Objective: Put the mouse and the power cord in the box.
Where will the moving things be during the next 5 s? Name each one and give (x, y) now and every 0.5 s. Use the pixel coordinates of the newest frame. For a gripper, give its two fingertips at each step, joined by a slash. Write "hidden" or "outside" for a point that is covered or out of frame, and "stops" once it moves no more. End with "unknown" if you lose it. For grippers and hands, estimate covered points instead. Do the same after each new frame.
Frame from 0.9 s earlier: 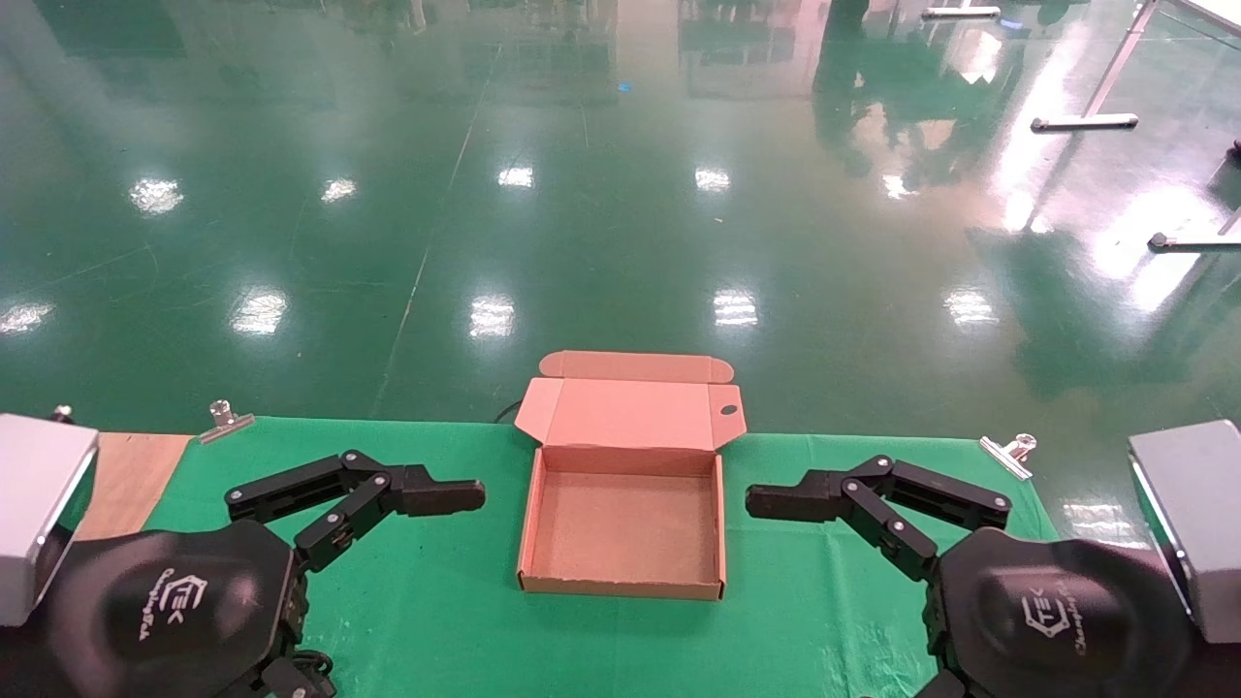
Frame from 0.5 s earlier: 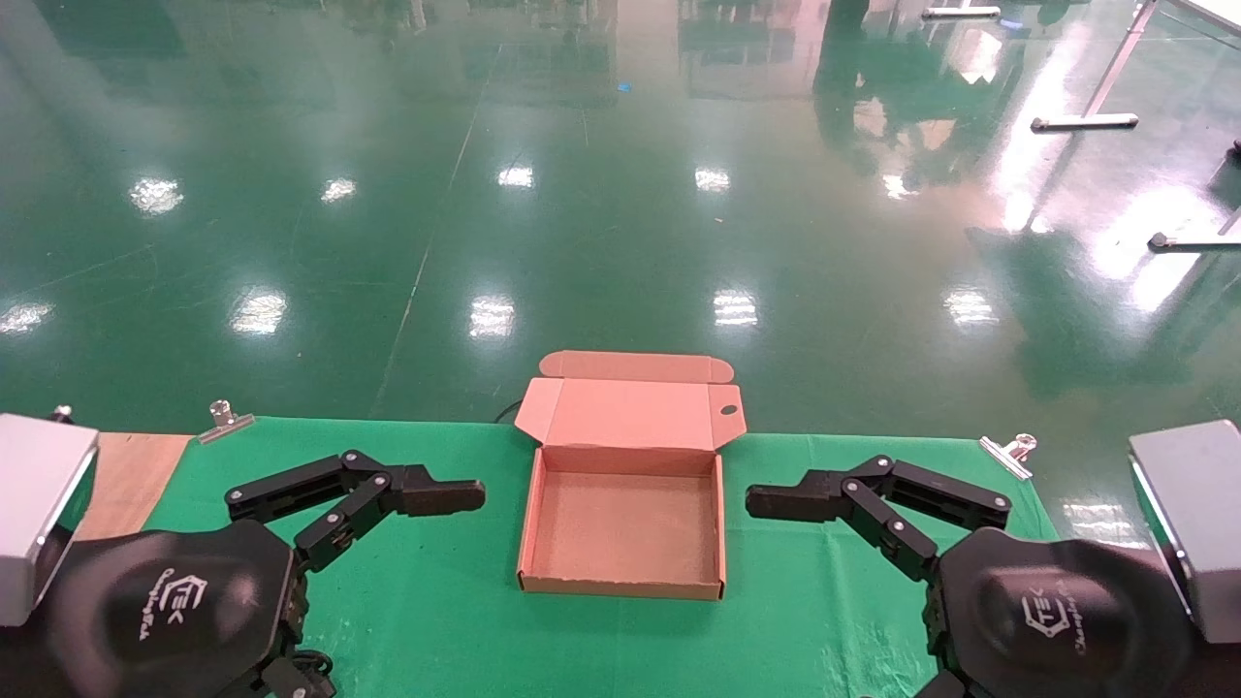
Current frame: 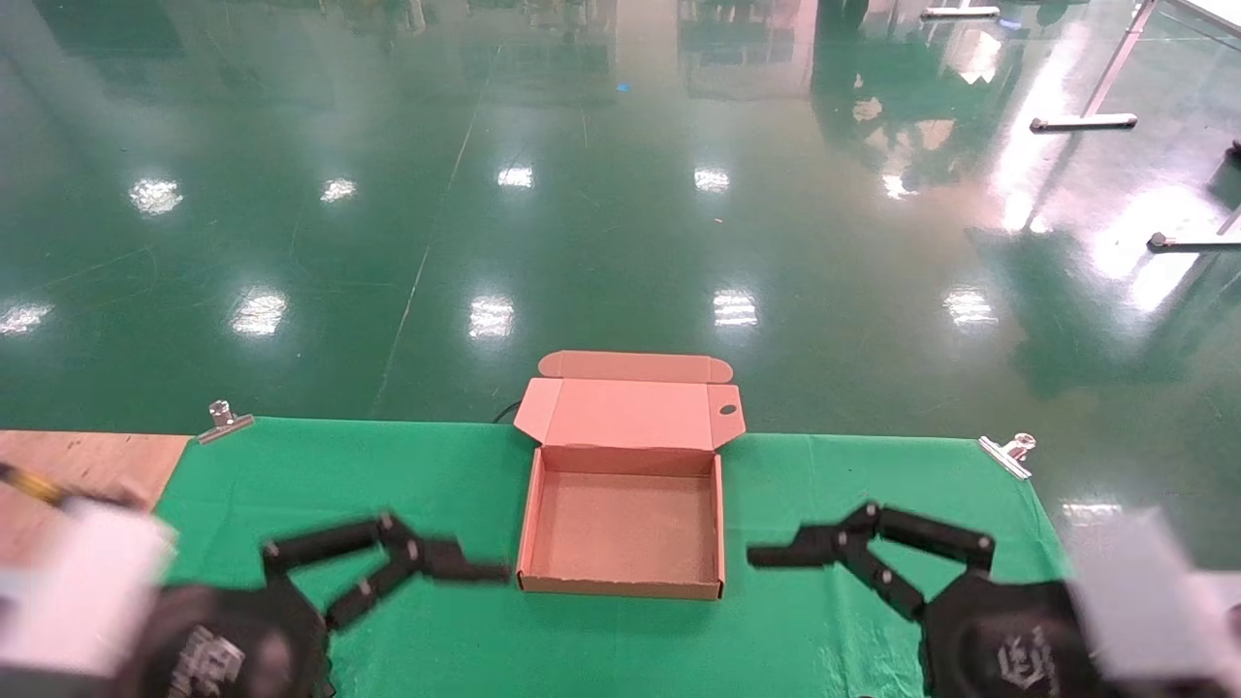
black bundled power cord: (287, 673) (287, 673) (287, 673) (287, 673) (287, 673) (287, 673) (284, 671) (337, 559) (417, 454) (513, 401) (597, 382)
black wired mouse: hidden hidden hidden hidden hidden hidden hidden hidden (794, 509) (783, 478) (788, 477)
robot's left gripper: outside/(471, 619) outside/(341, 676) outside/(276, 636) outside/(271, 624) (241, 684)/(267, 606) (248, 693)/(269, 634) (257, 681)/(267, 652) (302, 582)/(309, 563) (433, 421)/(441, 402) (534, 366)/(539, 347) (584, 400)/(582, 385)
robot's right gripper: outside/(764, 626) outside/(859, 672) outside/(896, 673) outside/(902, 692) outside/(920, 696) outside outside (892, 606)/(889, 598) (792, 428)/(789, 422) (742, 366)/(740, 359) (782, 412)/(780, 405)

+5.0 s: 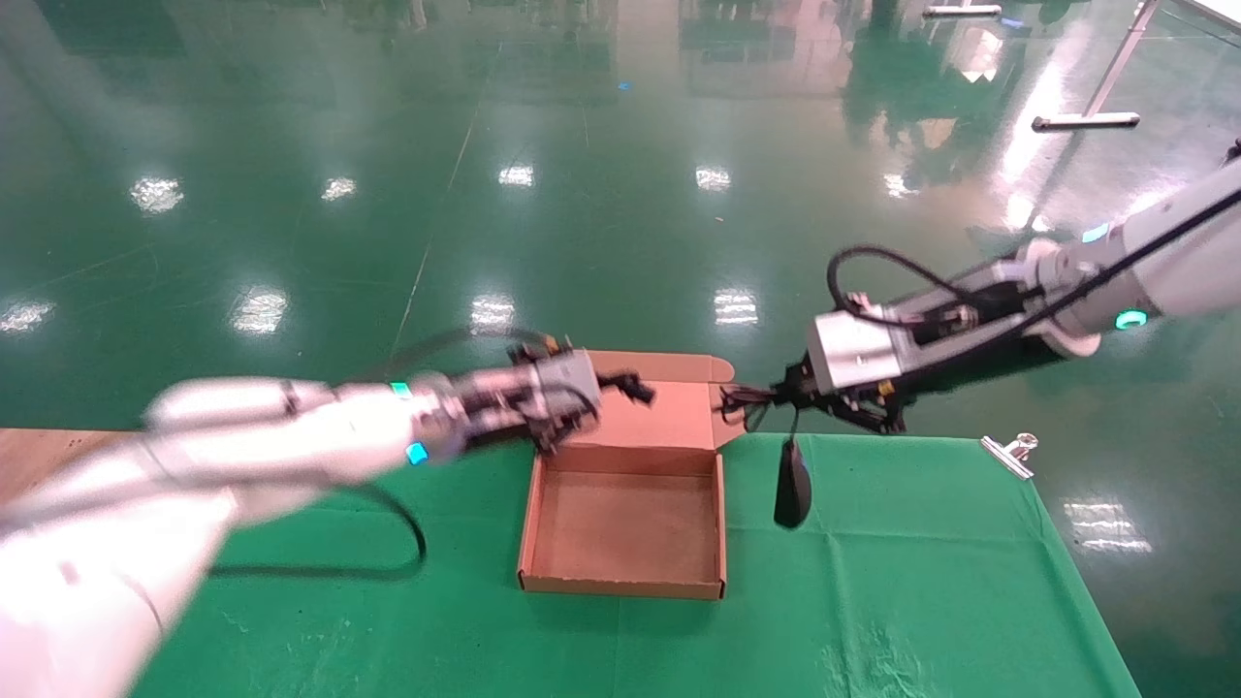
black bundled power cord: (599, 390) (640, 488) (655, 499) stops
black wired mouse: (793, 485) (772, 490) (767, 489) (699, 494) (599, 538) (589, 544) stops
robot's left gripper: (586, 406)/(584, 391) (630, 483)/(627, 467) (630, 482)/(626, 460) (543, 474)/(531, 425) (407, 477)/(385, 399) (390, 482)/(365, 398) (390, 482)/(365, 398) (413, 485)/(388, 396) (439, 502)/(417, 403) (455, 546)/(439, 427) (460, 639)/(457, 483)
robot's right gripper: (785, 416)/(783, 410) (805, 455)/(803, 448) (787, 446)/(785, 440) (689, 432)/(687, 426) (596, 477)/(594, 471) (608, 491)/(607, 485) (617, 498)/(615, 488) (605, 543)/(605, 509) (596, 585)/(611, 515) (624, 602)/(649, 504) (703, 662)/(718, 519)

